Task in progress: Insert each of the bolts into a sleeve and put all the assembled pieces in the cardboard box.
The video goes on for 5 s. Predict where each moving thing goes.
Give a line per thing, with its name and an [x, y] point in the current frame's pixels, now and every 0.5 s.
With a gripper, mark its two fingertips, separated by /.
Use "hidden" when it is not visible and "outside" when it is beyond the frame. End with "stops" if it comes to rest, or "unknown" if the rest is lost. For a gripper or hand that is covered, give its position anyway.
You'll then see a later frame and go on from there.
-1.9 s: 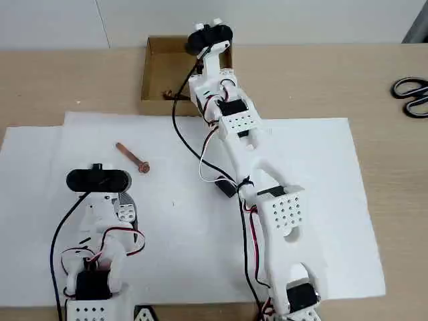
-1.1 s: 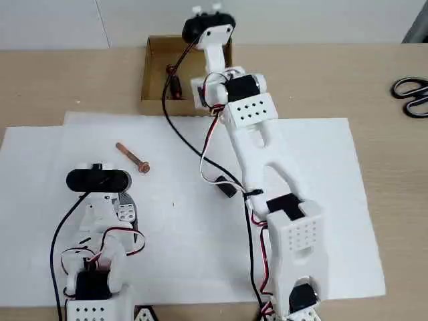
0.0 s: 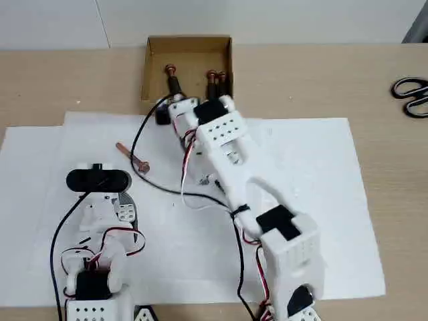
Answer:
left gripper: [116, 192]/[122, 192] [116, 192]/[122, 192] [114, 192]/[120, 192] [112, 191]/[118, 191] [112, 191]/[118, 191] [112, 191]/[118, 191] [111, 190]/[117, 190] [106, 183]/[112, 183] [100, 177]/[106, 177] [105, 154]/[110, 154] [120, 150]/[131, 157]
right gripper: [220, 170]/[204, 181] [225, 179]/[207, 189] [229, 181]/[211, 192] [233, 183]/[218, 193] [234, 186]/[222, 194] [233, 187]/[223, 195] [238, 186]/[228, 193] [266, 181]/[255, 184] [295, 177]/[283, 175] [303, 177]/[291, 174] [304, 177]/[292, 175]

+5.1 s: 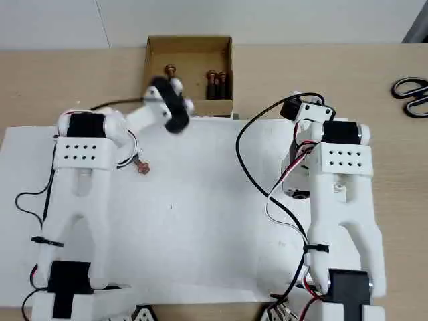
left gripper: [123, 150]/[136, 159] [124, 146]/[130, 166] [126, 148]/[131, 167] [129, 149]/[132, 165] [131, 150]/[133, 162] [133, 149]/[134, 161] [137, 149]/[141, 160] [131, 149]/[140, 163] [126, 149]/[138, 162] [128, 150]/[141, 159] [131, 155]/[144, 159]

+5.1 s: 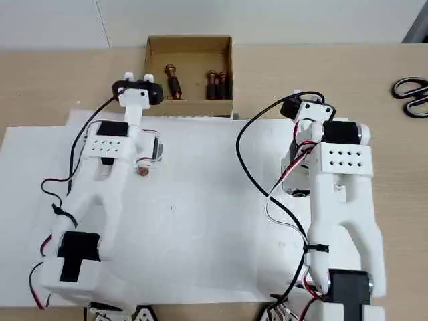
copper bolt: [134, 160] [134, 160] [133, 160] [128, 161] [120, 160] [118, 151] [133, 156] [140, 160] stops
white paper sheet: [154, 201] [154, 201] [154, 201] [153, 201] [147, 201] [147, 201] [143, 198] stops
left gripper: [131, 156]/[144, 159] [128, 159]/[143, 158] [120, 160]/[137, 158] [122, 165]/[133, 161] [117, 163]/[124, 159] [115, 154]/[121, 147] [110, 157]/[126, 137] [104, 155]/[125, 134] [100, 148]/[114, 140] [107, 145]/[118, 148] [118, 152]/[123, 164]
right gripper: [304, 176]/[292, 173] [304, 176]/[292, 173] [304, 176]/[292, 173] [304, 176]/[292, 173] [304, 176]/[292, 173] [304, 176]/[292, 173] [304, 176]/[292, 174] [308, 177]/[296, 175] [313, 178]/[301, 176] [314, 181]/[302, 178] [314, 182]/[302, 180]

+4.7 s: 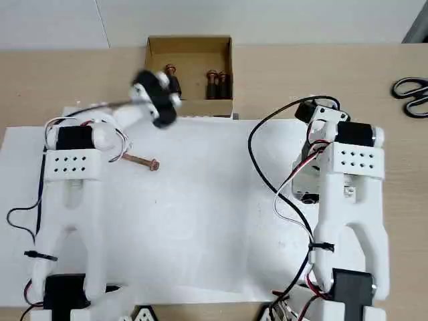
copper bolt: [138, 160] [138, 160] [138, 160] [138, 160] [139, 159] [139, 156] [140, 154] [138, 146] [133, 126] [130, 134] [136, 143]
black sleeve: hidden hidden hidden hidden hidden hidden hidden hidden [307, 174] [312, 189] [288, 183]
left gripper: [112, 145]/[123, 153] [122, 156]/[124, 172] [130, 158]/[129, 174] [139, 156]/[137, 174] [142, 155]/[141, 166] [142, 153]/[141, 161] [142, 150]/[142, 158] [141, 143]/[140, 151] [134, 120]/[140, 125] [127, 124]/[136, 126] [130, 134]/[139, 132]
right gripper: [314, 182]/[302, 179] [314, 183]/[302, 180] [314, 183]/[302, 180] [314, 183]/[302, 180] [314, 183]/[302, 180] [314, 183]/[302, 180] [314, 183]/[302, 180] [316, 183]/[304, 180] [314, 177]/[300, 176] [318, 193]/[302, 194] [294, 181]/[278, 186]

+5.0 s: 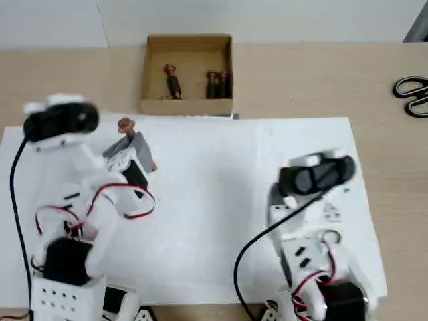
copper bolt: [136, 143] [132, 146] [167, 175] [171, 178] [184, 183] [191, 195] [199, 207] [204, 212] [204, 213] [208, 222] [208, 222]
black sleeve: [288, 183] [233, 187] [216, 197] [213, 209] [209, 214] [209, 216] [209, 217] [209, 217] [207, 217] [208, 221] [208, 221]
left gripper: [130, 134]/[139, 132] [124, 142]/[132, 138] [158, 169]/[169, 165] [163, 172]/[173, 168] [175, 175]/[186, 173] [184, 189]/[194, 187] [192, 202]/[203, 201] [193, 205]/[211, 224] [192, 205]/[213, 231] [179, 197]/[207, 217] [168, 189]/[175, 191]
right gripper: [294, 181]/[278, 186] [240, 185]/[224, 191] [223, 194]/[207, 202] [221, 207]/[205, 215] [217, 211]/[202, 219] [217, 213]/[202, 221] [217, 214]/[202, 223] stops

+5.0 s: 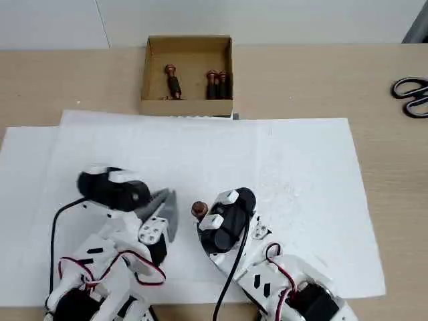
copper bolt: [208, 222] [214, 217] [232, 194] [244, 160] [229, 87] [212, 57] [206, 59] [201, 78] [200, 85] stops
black sleeve: [208, 221] [214, 217] [232, 195] [244, 162] [230, 90] [212, 59] [206, 60] hidden [200, 87] stops
left gripper: [168, 189]/[175, 191] [119, 189]/[125, 189] [120, 200]/[126, 200] [122, 209]/[128, 209] stops
right gripper: [215, 216]/[200, 224] [221, 212]/[205, 219] [239, 190]/[223, 195] [251, 158]/[235, 161] [236, 88]/[223, 92] [218, 58]/[206, 61] [212, 59]/[200, 62] [207, 66]/[191, 71] [205, 65]/[184, 72] [225, 64]/[204, 69] [240, 64]/[219, 67]

